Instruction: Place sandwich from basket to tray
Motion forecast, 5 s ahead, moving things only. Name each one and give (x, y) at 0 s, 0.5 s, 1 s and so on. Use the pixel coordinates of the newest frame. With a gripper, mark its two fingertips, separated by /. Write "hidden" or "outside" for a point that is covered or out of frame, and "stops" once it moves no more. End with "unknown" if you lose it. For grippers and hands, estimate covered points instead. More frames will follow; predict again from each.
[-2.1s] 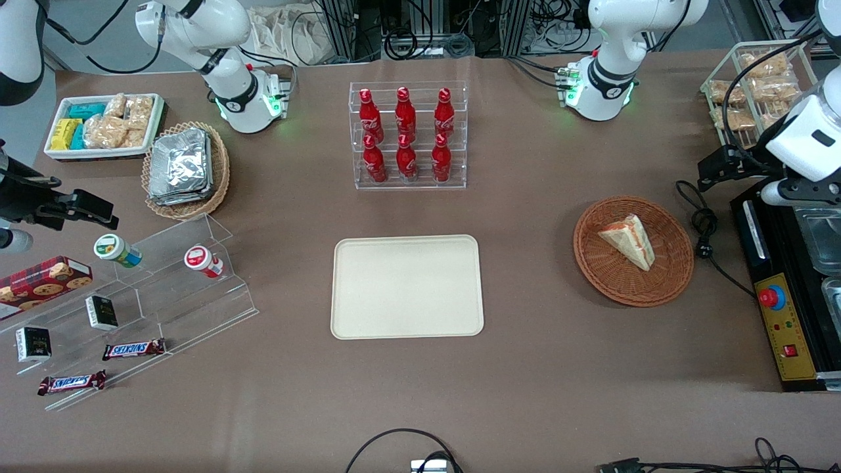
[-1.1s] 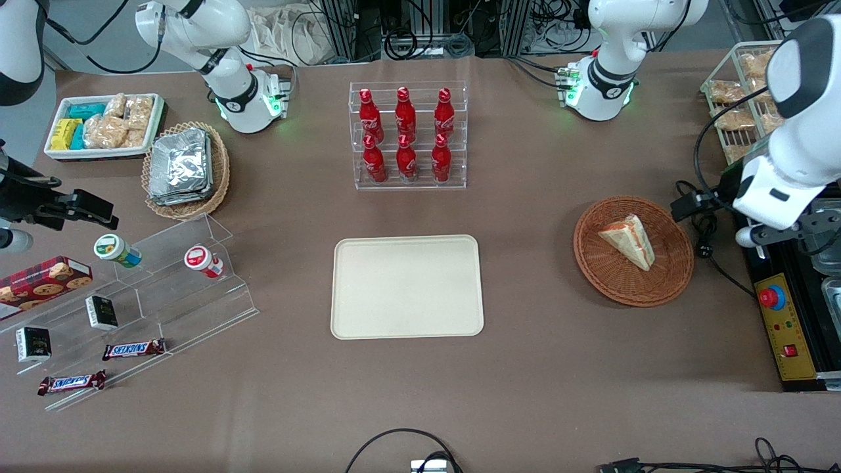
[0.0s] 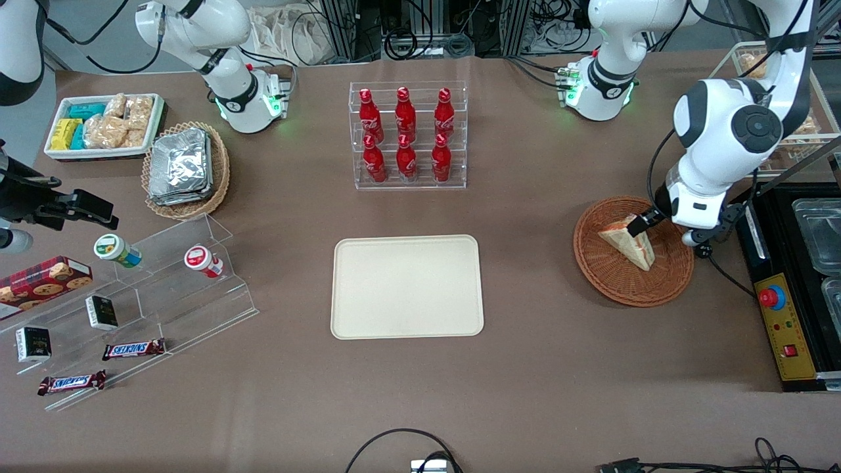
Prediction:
wrapped triangular sandwich: (629, 240) (629, 240) (629, 240) (629, 240) (629, 241) (628, 243) (635, 245) (612, 245) (580, 244) (541, 245) (508, 250)
gripper: (632, 234)/(662, 214) (625, 236)/(651, 216) (617, 241)/(643, 222) (612, 244)/(637, 226) (614, 242)/(631, 230) (616, 241)/(628, 233) (624, 237)/(638, 231) (603, 230)/(619, 226) (569, 227)/(586, 226) (533, 225)/(550, 227) (500, 228)/(517, 231)

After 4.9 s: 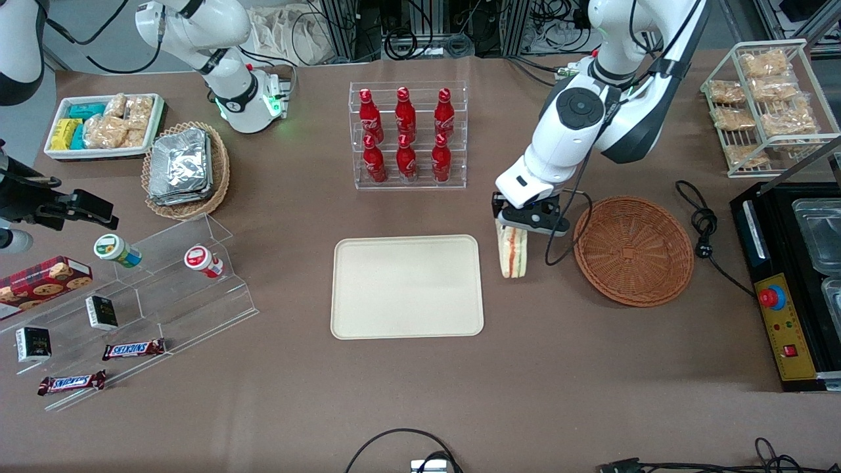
wrapped triangular sandwich: (513, 248) (489, 256) (483, 263) (466, 270) (462, 269) stops
gripper: (505, 227)/(522, 231) (480, 233)/(496, 236) (476, 239)/(492, 242) (455, 247)/(470, 249) (446, 249)/(460, 250) (445, 256)/(459, 257) (439, 258)/(462, 260) (432, 261)/(467, 263) (445, 272)/(482, 270) (484, 295)/(526, 286) (543, 305)/(585, 287)

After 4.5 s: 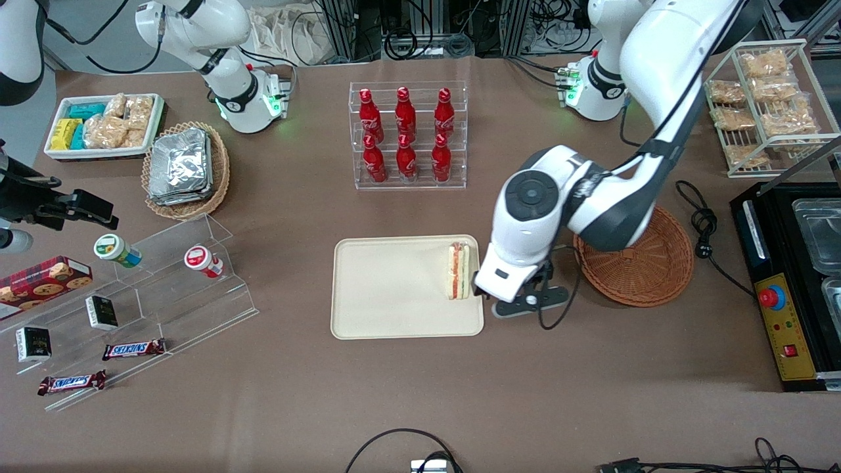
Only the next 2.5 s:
gripper: (487, 296)/(529, 286) (547, 306)/(588, 287) (567, 312)/(610, 292) (613, 294)/(660, 279) (667, 254)/(719, 246) (696, 207)/(753, 207)

